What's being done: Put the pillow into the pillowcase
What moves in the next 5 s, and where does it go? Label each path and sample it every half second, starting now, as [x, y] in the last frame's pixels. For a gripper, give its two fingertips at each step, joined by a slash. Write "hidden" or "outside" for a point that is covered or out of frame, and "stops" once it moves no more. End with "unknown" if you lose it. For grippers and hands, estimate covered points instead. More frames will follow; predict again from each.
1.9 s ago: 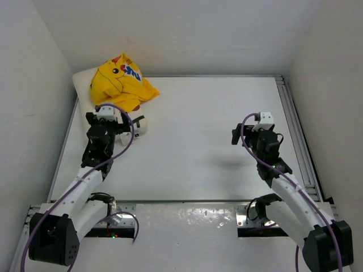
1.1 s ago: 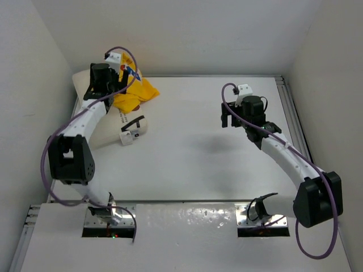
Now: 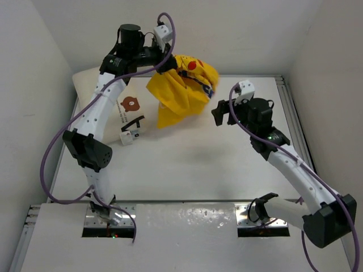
yellow Pikachu pillowcase: [183, 89] [197, 151] [197, 152] [199, 142] [212, 131] [215, 119] [204, 124] [197, 128] [197, 128] [196, 123] [206, 121]
robot's left gripper: [179, 63]/[179, 64] [161, 80]/[173, 87] [155, 129]/[164, 138] [164, 145]/[165, 146] [162, 89]/[163, 90] [170, 98]/[176, 106] [160, 98]/[169, 105] [154, 98]/[163, 103] [154, 98]/[163, 103] [152, 98]/[161, 102] [149, 97]/[159, 102]
robot's right gripper: [213, 110]/[232, 104] [211, 112]/[229, 108] [207, 143]/[224, 139] [223, 142]/[223, 142] [240, 95]/[240, 95] [223, 77]/[223, 77] [229, 97]/[246, 104] [205, 148]/[218, 144] [206, 175]/[213, 169] [197, 144]/[197, 144] [203, 95]/[203, 94]

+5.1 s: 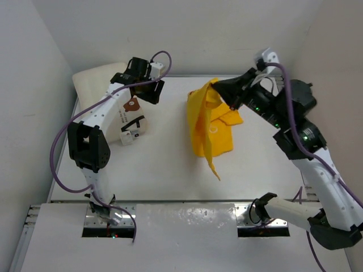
yellow Pikachu pillowcase: [210, 121] [218, 137] [217, 148] [217, 148] [217, 148] [217, 148] [217, 149] [217, 151] [217, 145] [201, 127] [182, 109]
robot's left gripper: [148, 96]/[158, 101] [148, 92]/[158, 97] [146, 91]/[158, 97] [159, 106]/[169, 112] [187, 136]/[196, 147] [196, 154]/[196, 154] [166, 105]/[167, 105] [191, 125]/[196, 136] [198, 150]/[199, 152] [168, 87]/[176, 95] [167, 117]/[171, 122]
robot's right gripper: [212, 83]/[213, 82] [195, 48]/[199, 46] [209, 112]/[213, 112] [205, 128]/[222, 126] [218, 137]/[219, 137] [223, 129]/[237, 132] [229, 139]/[229, 139] [245, 133]/[245, 133] [249, 133]/[249, 134] [241, 144]/[241, 145] [224, 118]/[232, 124]

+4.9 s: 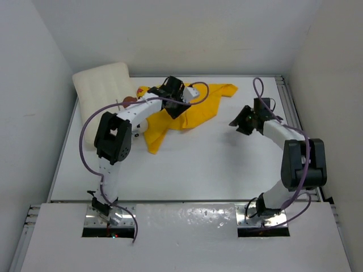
yellow Pikachu pillowcase: [183, 109] [180, 107] [182, 107] [193, 104] [196, 118] [209, 124] [211, 125] [211, 126] [211, 126] [210, 122] [211, 121]
cream pillow with bear print: [109, 105] [106, 106] [105, 106] [105, 106] [105, 106] [105, 106] [105, 106] [105, 106] [106, 104] [108, 80] [117, 76]
robot's left gripper: [173, 108]/[178, 115] [143, 138]/[154, 146] [149, 145]/[150, 145] [136, 102]/[136, 103] [127, 80]/[128, 81] [134, 83]/[149, 92] [126, 90]/[131, 93] [103, 123]/[116, 139] [102, 127]/[111, 138] [115, 107]/[117, 108] [135, 78]/[137, 79]
robot's right gripper: [230, 125]/[236, 130] [198, 111]/[209, 116] [186, 119]/[195, 122] [225, 112]/[225, 112] [274, 100]/[274, 100] [268, 98]/[287, 108] [236, 111]/[237, 111] [197, 134]/[206, 131] [200, 135]/[201, 135] [201, 123]/[201, 123] [205, 111]/[205, 111]

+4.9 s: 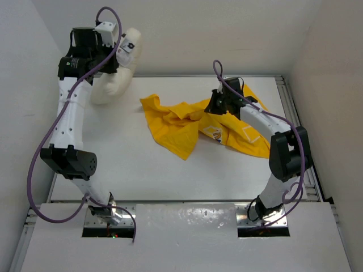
yellow Pikachu pillowcase: [209, 121] [214, 122] [216, 123] [217, 124] [217, 121] [216, 118] [216, 117] stops
cream pillow with bear print: [110, 68] [140, 101] [148, 109] [146, 110] [137, 127] [131, 142] [132, 143] [132, 143] [132, 143] [132, 143] [130, 146]
robot's left gripper: [118, 65]/[120, 65] [156, 97]/[171, 102] [97, 80]/[117, 82] [105, 87]/[115, 88] [93, 112]/[94, 112] [68, 123]/[88, 133] [138, 100]/[147, 116] [147, 117]/[148, 118] [147, 111]/[148, 111] [155, 97]/[159, 113] [150, 107]/[155, 120]
robot's right gripper: [206, 111]/[206, 111] [206, 117]/[206, 117] [204, 121]/[204, 121] [203, 126]/[203, 126] [207, 123]/[208, 123] [208, 127]/[208, 127] [200, 128]/[214, 123] [195, 129]/[203, 123] [197, 123]/[198, 123] [202, 97]/[202, 97] [196, 109]/[196, 109]

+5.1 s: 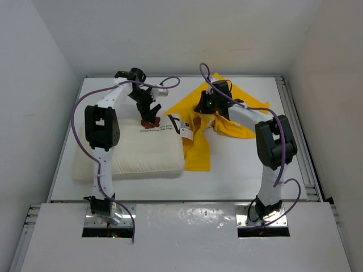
yellow Pikachu pillowcase: [214, 116] [213, 116] [213, 115] [215, 113] [215, 111] [212, 110] [208, 110] [201, 116] [201, 115] stops
cream pillow with bear print: [129, 147] [127, 151] [127, 150] [130, 144] [148, 140] [145, 133] [134, 127] [116, 130] [111, 130] [111, 130] [116, 131]
robot's left gripper: [150, 110]/[155, 123] [149, 114]/[153, 126] [150, 128]/[154, 138] [153, 130]/[153, 131] [165, 110]/[165, 112] [162, 113]/[163, 114] [148, 106]/[149, 107] [110, 103]/[112, 103] [113, 104]/[115, 104] stops
robot's right gripper: [196, 110]/[196, 110] [195, 113]/[195, 113] [194, 114]/[194, 114] [194, 106]/[194, 106] [197, 94]/[197, 94] [193, 106]/[194, 106] [193, 115]/[193, 115] [212, 123]/[223, 123] [186, 115]/[196, 106] [177, 122]/[187, 110] [182, 113]/[182, 113]

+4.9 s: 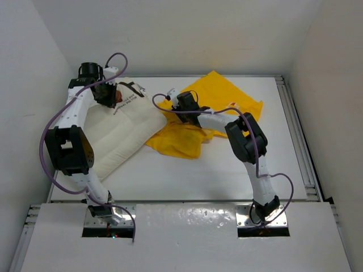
yellow Pikachu pillowcase: [201, 114] [208, 111] [214, 109] [218, 107] [216, 104] [213, 101] [206, 99] [202, 97] [202, 97] [202, 97] [206, 99]
cream pillow with bear print: [112, 130] [130, 134] [143, 137] [144, 137] [142, 136] [141, 138] [139, 139] [144, 143] [144, 143] [146, 141] [146, 132]
robot's left gripper: [115, 104]/[116, 104] [126, 105]/[127, 106] [161, 121]/[162, 123] [161, 118]/[162, 119] [150, 110]/[152, 111] [146, 109]/[151, 109] [142, 98]/[150, 104] [142, 97]/[151, 107] [166, 135]/[169, 155] [164, 138]/[165, 139] [163, 127]/[163, 128]
robot's right gripper: [182, 115]/[183, 114] [180, 97]/[181, 97] [185, 95]/[185, 94] [184, 98]/[185, 97] [178, 113]/[178, 113] [180, 117]/[189, 113] [195, 120]/[205, 118] [192, 118]/[201, 118] [198, 119]/[202, 120] [205, 126]/[206, 126] [201, 123]/[201, 123]

